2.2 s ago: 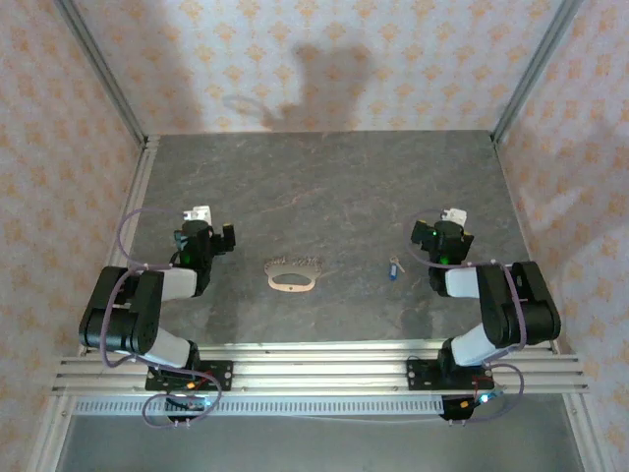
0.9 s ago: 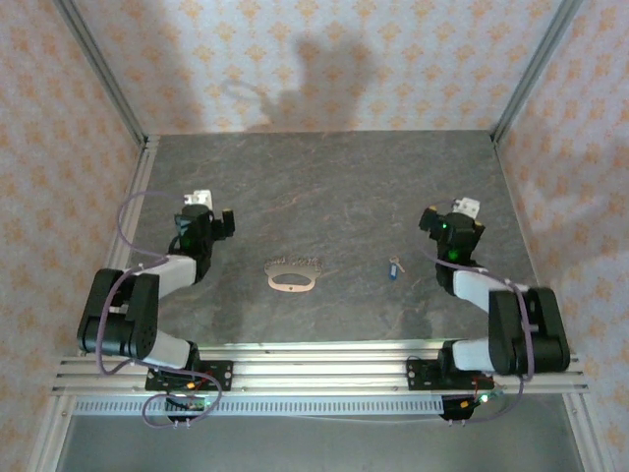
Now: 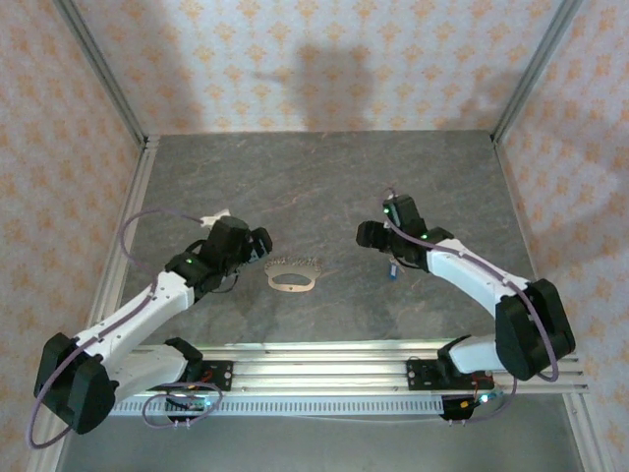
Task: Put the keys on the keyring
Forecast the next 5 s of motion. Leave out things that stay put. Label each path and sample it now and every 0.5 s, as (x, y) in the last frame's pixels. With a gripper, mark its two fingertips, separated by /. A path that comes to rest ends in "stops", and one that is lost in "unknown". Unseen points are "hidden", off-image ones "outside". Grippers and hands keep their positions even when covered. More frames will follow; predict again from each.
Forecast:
robot's left gripper: (232, 251)/(262, 237) (265, 262)/(292, 248) (274, 258)/(300, 243) (276, 253)/(303, 238) (276, 232)/(302, 217) (276, 222)/(303, 209) (266, 233)/(293, 220) (266, 236)/(293, 222) stops
robot's right gripper: (363, 233)/(386, 238) (342, 255)/(364, 256) (334, 262)/(353, 262) (327, 272)/(345, 271) (319, 268)/(336, 266) (310, 272)/(326, 270) (306, 268)/(321, 267) (303, 266)/(317, 265) (304, 267)/(318, 265) (308, 264)/(324, 262) (304, 267)/(318, 265)

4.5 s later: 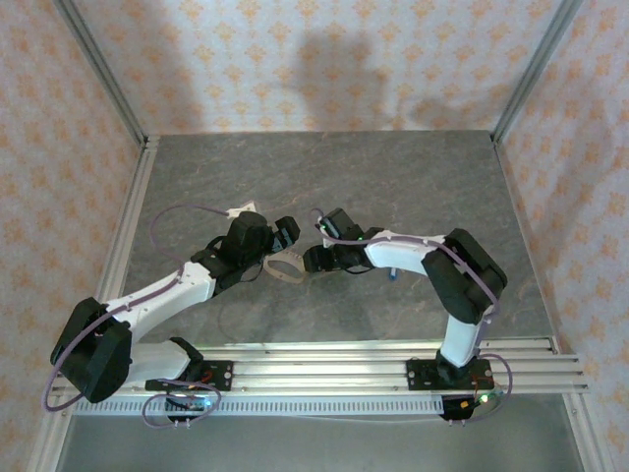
robot's right gripper: (308, 264)/(324, 262) (304, 267)/(318, 265) (305, 273)/(316, 270) (309, 275)/(319, 273) (309, 278)/(319, 276) (306, 274)/(314, 272) (306, 273)/(314, 272) (307, 273)/(319, 271) (304, 272)/(314, 271) (302, 274)/(311, 272) (311, 273)/(324, 270)

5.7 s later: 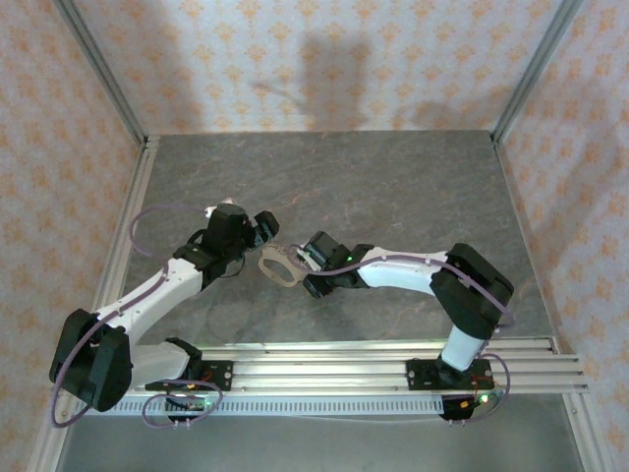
metal keyring holder plate: (283, 265) (283, 265) (283, 265) (282, 263) (280, 256) (304, 244) (318, 254) (321, 280) (321, 286) (322, 286) (318, 274)
robot's left gripper: (245, 238)/(272, 222) (244, 239)/(271, 222) (244, 239)/(271, 222) (244, 239)/(271, 222) (245, 238)/(272, 221) (250, 230)/(275, 214) (281, 211)/(297, 205) (288, 209)/(305, 203) (268, 221)/(291, 212) stops
robot's right gripper: (312, 285)/(322, 276) (310, 284)/(319, 276) (308, 281)/(316, 274) (310, 275)/(310, 275) (307, 256)/(307, 256) (314, 230)/(314, 230) (323, 213)/(323, 213) (327, 225)/(327, 225) (327, 277)/(340, 277) (333, 281)/(344, 281) (331, 273)/(334, 273)

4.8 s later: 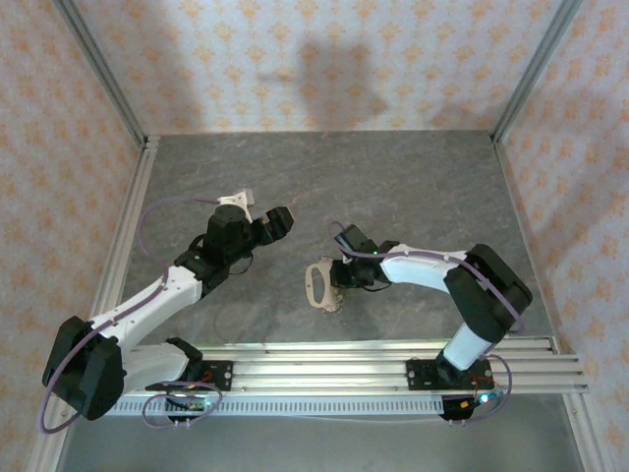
metal keyring holder plate: (323, 285) (312, 262) (311, 247) stops
robot's left gripper: (264, 222)/(289, 213) (264, 222)/(288, 212) (264, 225)/(288, 214) (251, 222)/(276, 210) (248, 228)/(273, 214) (248, 228)/(273, 214) (247, 227)/(272, 214) (247, 228)/(272, 214) (247, 228)/(272, 214) (243, 228)/(268, 214) (242, 230)/(267, 216)
robot's right gripper: (335, 279)/(342, 279) (321, 257)/(324, 257) (315, 236)/(326, 234) (316, 264)/(327, 261) (318, 269)/(326, 268) (319, 273)/(327, 272) (315, 267)/(323, 266) stops

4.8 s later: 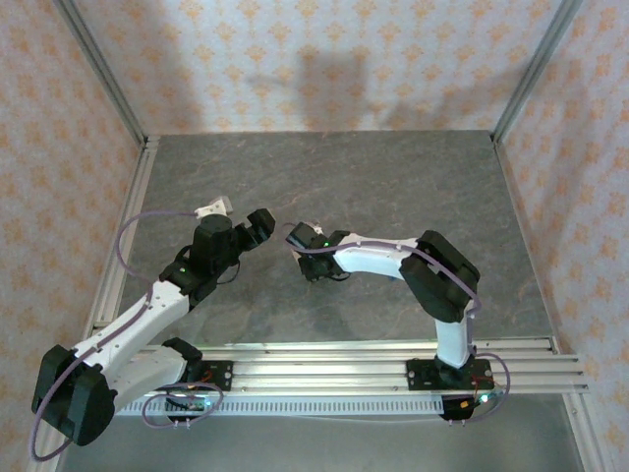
metal keyring holder plate: (311, 246) (311, 246) (311, 246) (311, 246) (311, 247) (314, 241) (321, 224) (328, 207) (319, 209) (303, 234) (298, 253)
robot's left gripper: (242, 228)/(267, 214) (242, 230)/(267, 216) (242, 230)/(267, 216) (242, 230)/(267, 216) (242, 231)/(267, 216) (241, 232)/(267, 215) (250, 224)/(275, 212) (275, 203)/(293, 197) (283, 179)/(302, 174) (257, 183)/(280, 173) (257, 200)/(279, 188)
robot's right gripper: (313, 269)/(321, 266) (317, 268)/(324, 266) (320, 267)/(324, 265) (322, 265)/(324, 265) (324, 264)/(324, 264) (328, 252)/(328, 252) (325, 224)/(325, 224) (338, 193)/(338, 193) (333, 179)/(333, 179) (305, 207)/(305, 207) (329, 258)/(330, 258)

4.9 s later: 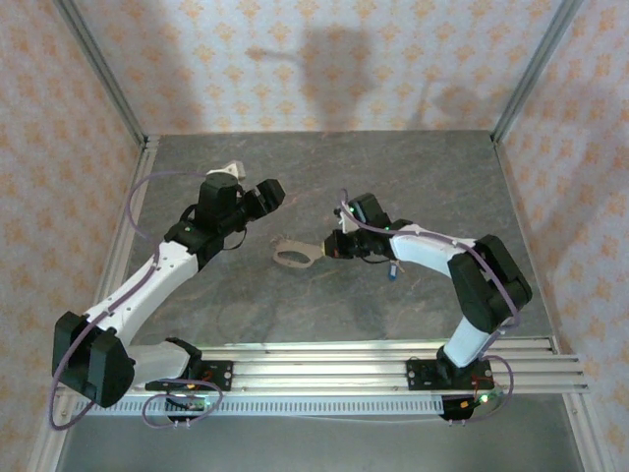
metal keyring holder plate: (297, 252) (305, 259) (307, 262) (307, 262) (307, 262) (307, 262) (307, 262) (307, 262) (306, 262) (303, 259) (310, 222)
robot's right gripper: (324, 249)/(324, 249) (333, 261)/(333, 261) (332, 264)/(338, 264) (333, 263)/(343, 263) (328, 266)/(339, 265) (329, 267)/(338, 266) (329, 267)/(337, 266) (331, 268)/(336, 267) (333, 267)/(334, 267) (333, 264)/(334, 264) (334, 209)/(334, 209)

